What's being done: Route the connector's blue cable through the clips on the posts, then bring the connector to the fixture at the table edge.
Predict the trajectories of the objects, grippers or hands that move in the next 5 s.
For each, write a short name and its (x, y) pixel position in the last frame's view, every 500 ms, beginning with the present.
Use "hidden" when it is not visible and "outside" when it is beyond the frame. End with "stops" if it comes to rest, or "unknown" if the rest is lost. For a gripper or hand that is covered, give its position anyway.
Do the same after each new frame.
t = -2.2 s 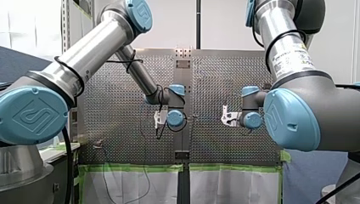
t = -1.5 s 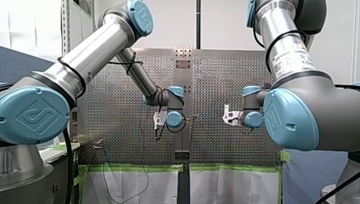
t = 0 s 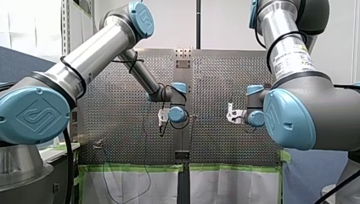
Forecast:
robot's left gripper: (184, 116) (185, 118) (189, 117) (193, 119) (195, 117) (194, 117) (197, 112) (192, 104) (180, 95) (171, 91) (167, 88)

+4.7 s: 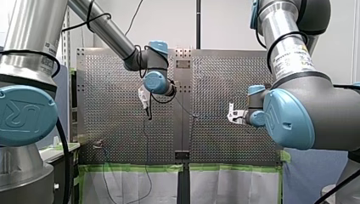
thin blue cable: (150, 140) (150, 140) (150, 140) (150, 140) (151, 140) (152, 138) (154, 135) (156, 132) (158, 129) (161, 126) (161, 126)
robot's left gripper: (170, 90) (166, 85) (163, 94) (158, 101) (155, 98) (151, 105) (154, 103) (153, 104) (150, 105) (148, 107) (146, 107)
robot's right gripper: (241, 116) (240, 116) (240, 116) (240, 116) (242, 113) (243, 100) (245, 88) (254, 88) (270, 85) (276, 83) (271, 84)

